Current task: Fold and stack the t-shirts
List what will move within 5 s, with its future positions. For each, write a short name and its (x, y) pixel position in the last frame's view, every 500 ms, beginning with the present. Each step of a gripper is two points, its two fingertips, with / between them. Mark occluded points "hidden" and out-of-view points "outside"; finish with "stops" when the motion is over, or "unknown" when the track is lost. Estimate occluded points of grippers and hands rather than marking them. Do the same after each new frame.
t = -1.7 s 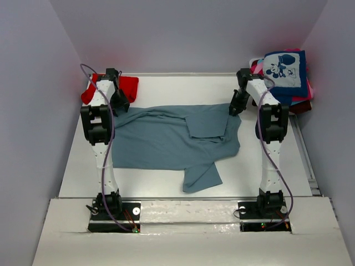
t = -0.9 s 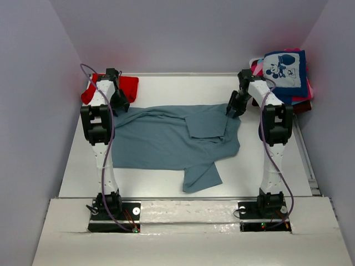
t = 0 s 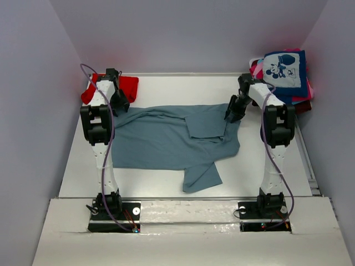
robot's right gripper: (225, 119)/(231, 122) (224, 117)/(229, 120) (222, 120)/(228, 123) (223, 122)/(226, 124) (225, 123)/(225, 123) (227, 123)/(227, 123) (231, 123)/(231, 123) (233, 122)/(233, 122) (234, 122)/(234, 122) (230, 116)/(241, 122) (212, 115)/(223, 120)

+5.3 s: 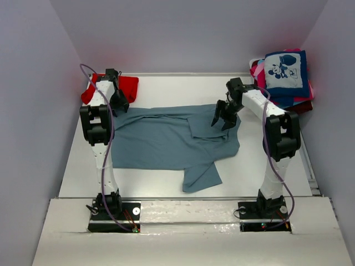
blue-grey t-shirt: (178, 141) (178, 141) (178, 141) (178, 141) (178, 141) (178, 141) (177, 141) (176, 142) (177, 144) (179, 147) (179, 148)
robot's left gripper: (116, 116)/(126, 112) (116, 116)/(126, 112) (116, 116)/(126, 112) (116, 116)/(126, 112) (118, 108)/(129, 103) (126, 136)/(138, 132) (131, 145)/(143, 141) (141, 152)/(143, 151) (146, 160)/(146, 160) (145, 168)/(145, 168) (140, 147)/(146, 145)
robot's right gripper: (212, 126)/(221, 130) (210, 136)/(218, 139) (211, 141)/(219, 144) (231, 137)/(239, 142) (230, 134)/(238, 138) (218, 138)/(226, 142) (211, 146)/(218, 149) (209, 148)/(216, 151) (213, 154)/(219, 157) (218, 161)/(225, 164) (217, 146)/(225, 149)

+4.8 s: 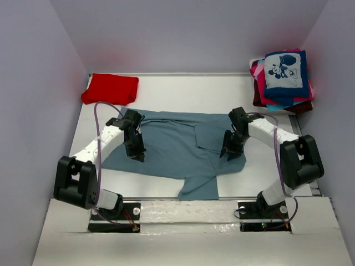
robot's left gripper: (143, 161)/(143, 161) (136, 138)/(146, 135) (123, 133)/(133, 129) (122, 129)/(131, 125) (117, 130)/(126, 125) (119, 131)/(128, 126) (119, 133)/(127, 129) (123, 131)/(123, 131) (120, 131)/(120, 131) stops
robot's right gripper: (220, 157)/(227, 160) (214, 139)/(221, 142) (213, 146)/(218, 147) (213, 146)/(217, 148) (212, 146)/(217, 148) (212, 146)/(217, 148) (213, 146)/(217, 148) (213, 146)/(217, 148) (214, 146)/(218, 148) (222, 147)/(227, 149) (223, 147)/(228, 149)

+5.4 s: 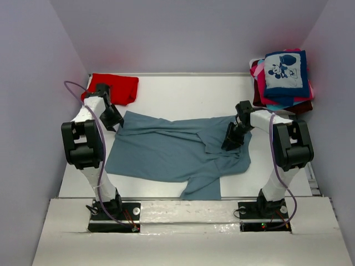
blue-grey t-shirt: (182, 152) (183, 152) (183, 152) (183, 152) (182, 151) (181, 147) (181, 143) stops
robot's left gripper: (115, 131)/(122, 127) (114, 118)/(123, 113) (128, 117)/(136, 113) (131, 119)/(139, 116) (132, 118)/(135, 117) (130, 113)/(130, 113) (126, 113)/(126, 113) (115, 115)/(126, 108) (123, 118)/(135, 112) (123, 132)/(135, 126) (119, 129)/(131, 123)
robot's right gripper: (223, 147)/(228, 149) (223, 141)/(232, 145) (222, 122)/(232, 126) (222, 127)/(230, 130) (223, 129)/(226, 130) (223, 122)/(226, 123) (230, 118)/(233, 120) (229, 116)/(237, 120) (209, 132)/(218, 134) (212, 146)/(221, 148) (210, 138)/(218, 140)

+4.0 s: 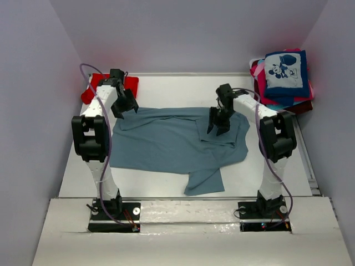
robot's left gripper: (123, 118)/(135, 112) (123, 132)/(135, 126) (119, 129)/(131, 123) (117, 130)/(129, 124) (119, 131)/(129, 125) (118, 129)/(129, 123) (119, 126)/(129, 121) (120, 129)/(130, 123) (122, 131)/(129, 127) (122, 127)/(128, 124) (124, 125)/(124, 125)
robot's right gripper: (209, 132)/(218, 134) (212, 146)/(221, 148) (210, 138)/(218, 140) (210, 134)/(218, 137) (211, 142)/(217, 144) (211, 143)/(217, 144) (211, 143)/(217, 144) (211, 143)/(217, 144) (209, 136)/(215, 138) stops

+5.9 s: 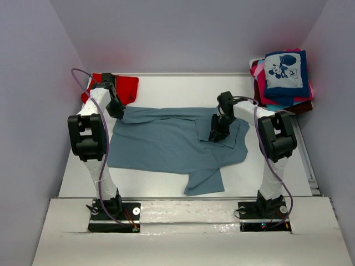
robot's left gripper: (121, 118)/(121, 118) (120, 115)/(120, 115) (119, 112)/(119, 112) (119, 111)/(119, 111) (118, 111)/(118, 111) (118, 111)/(118, 111) (118, 114)/(118, 114) (115, 126)/(124, 120) (117, 117)/(127, 111) (126, 120)/(135, 114) (127, 119)/(136, 114)
robot's right gripper: (210, 140)/(215, 141) (210, 140)/(215, 141) (210, 140)/(215, 141) (210, 140)/(215, 142) (211, 140)/(215, 142) (211, 140)/(216, 142) (211, 140)/(216, 142) (211, 140)/(216, 142) (212, 140)/(217, 142) (216, 139)/(221, 140) (218, 142)/(223, 144)

